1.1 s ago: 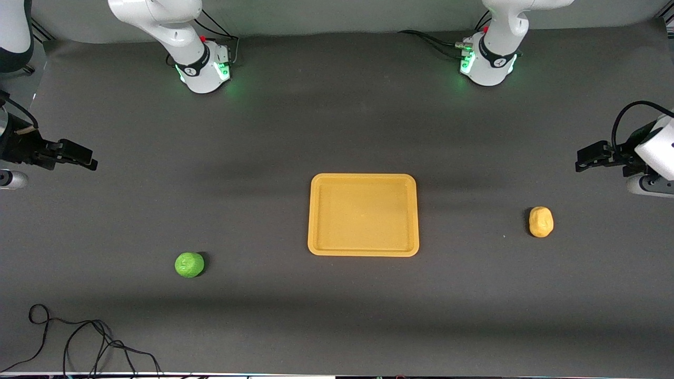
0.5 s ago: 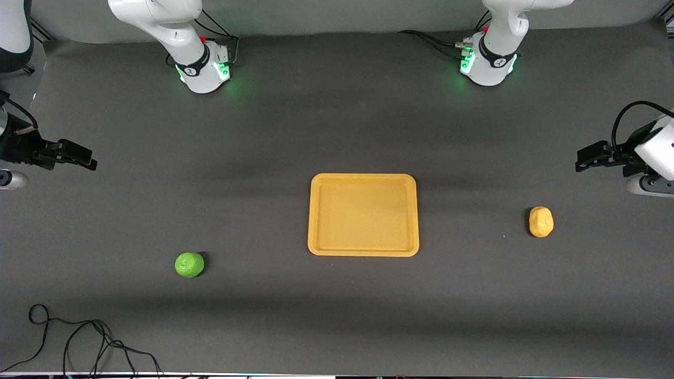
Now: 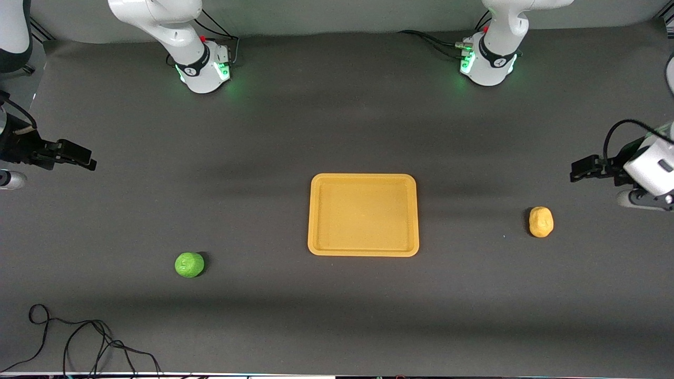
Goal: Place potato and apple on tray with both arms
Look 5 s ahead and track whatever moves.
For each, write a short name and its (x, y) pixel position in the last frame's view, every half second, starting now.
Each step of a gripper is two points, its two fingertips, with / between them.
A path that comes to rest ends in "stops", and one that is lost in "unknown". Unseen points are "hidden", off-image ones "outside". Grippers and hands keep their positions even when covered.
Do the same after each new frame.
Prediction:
yellow potato: (540, 221) (540, 221) (540, 221) (540, 221) (540, 221) (523, 229) (449, 223) hidden hidden hidden hidden
robot's left gripper: (573, 178)/(613, 182) (556, 205)/(590, 208) (546, 211)/(573, 214) (538, 217)/(562, 222) (532, 221)/(548, 224) (512, 229)/(530, 229) (433, 224)/(452, 223) (400, 218)/(417, 218) (391, 215)/(408, 215) stops
robot's right gripper: (55, 166)/(93, 166) (54, 167)/(93, 168) (54, 167)/(93, 168) (54, 167)/(93, 168) (54, 167)/(93, 168) (56, 168)/(95, 168) (65, 191)/(106, 189) (96, 226)/(135, 223) (159, 260)/(189, 258) (175, 264)/(202, 262) (179, 268)/(200, 267)

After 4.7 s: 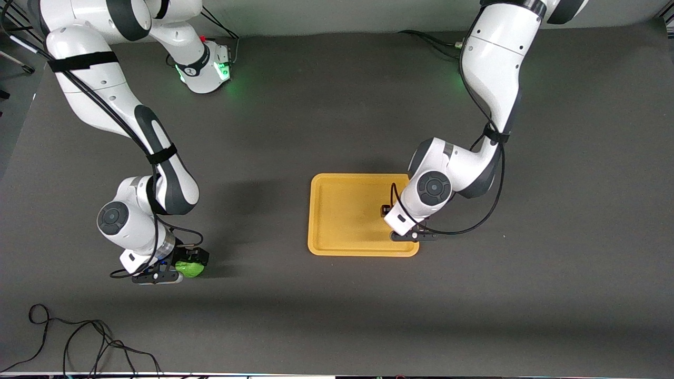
green apple: (190, 264) (182, 267) (196, 234) (207, 205) hidden (363, 194) (359, 209) (356, 219) stops
robot's left gripper: (389, 215)/(412, 214) (394, 224)/(420, 223) (475, 225)/(511, 220) (565, 197)/(608, 200) (584, 193)/(625, 196) (578, 195)/(620, 200) (575, 193)/(618, 200) (580, 188)/(623, 193) (574, 183)/(618, 189) stops
robot's right gripper: (177, 265)/(204, 263) (172, 268)/(193, 267) (127, 237)/(154, 234) (212, 198)/(239, 198) (336, 161)/(362, 163) (347, 195)/(370, 197) (348, 213)/(369, 215) (343, 217)/(369, 220) (334, 200)/(367, 205) (245, 174)/(286, 178) (122, 171)/(165, 171)

